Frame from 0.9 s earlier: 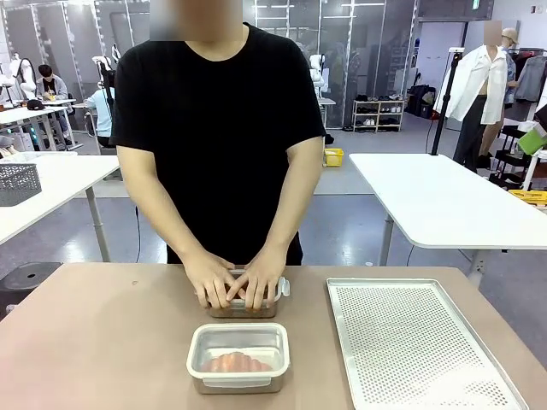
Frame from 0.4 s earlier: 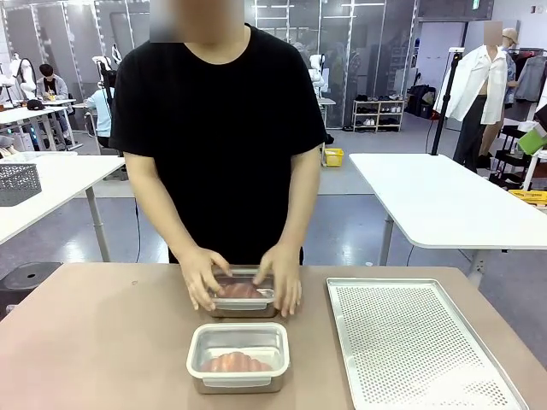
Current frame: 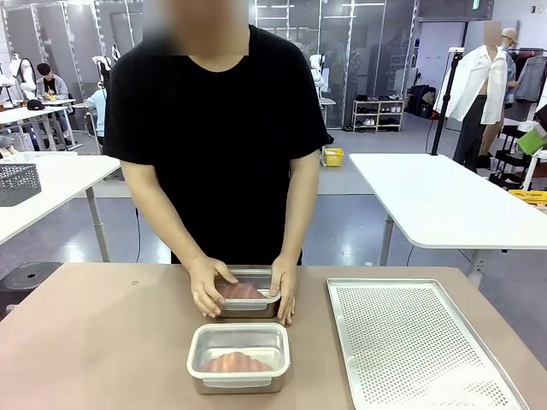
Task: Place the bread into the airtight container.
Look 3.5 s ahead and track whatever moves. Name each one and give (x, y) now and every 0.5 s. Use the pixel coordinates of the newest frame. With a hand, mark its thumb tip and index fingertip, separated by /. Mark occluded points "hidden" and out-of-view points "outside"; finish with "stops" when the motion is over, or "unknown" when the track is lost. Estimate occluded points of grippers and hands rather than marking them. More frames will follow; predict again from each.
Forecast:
hand on the left: (236, 282)/(223, 302) (230, 292)/(227, 304) (197, 284)/(187, 301) (202, 262)/(199, 270) (221, 256)/(217, 261) (230, 250)/(227, 258) (216, 255)/(213, 261) (197, 255)/(193, 263)
hand on the right: (273, 295)/(280, 318) (273, 296)/(277, 322) (310, 263)/(322, 287) (325, 255)/(331, 261) (319, 259)/(324, 265) (308, 256)/(311, 264) (291, 258)/(295, 265) (289, 260)/(293, 265)

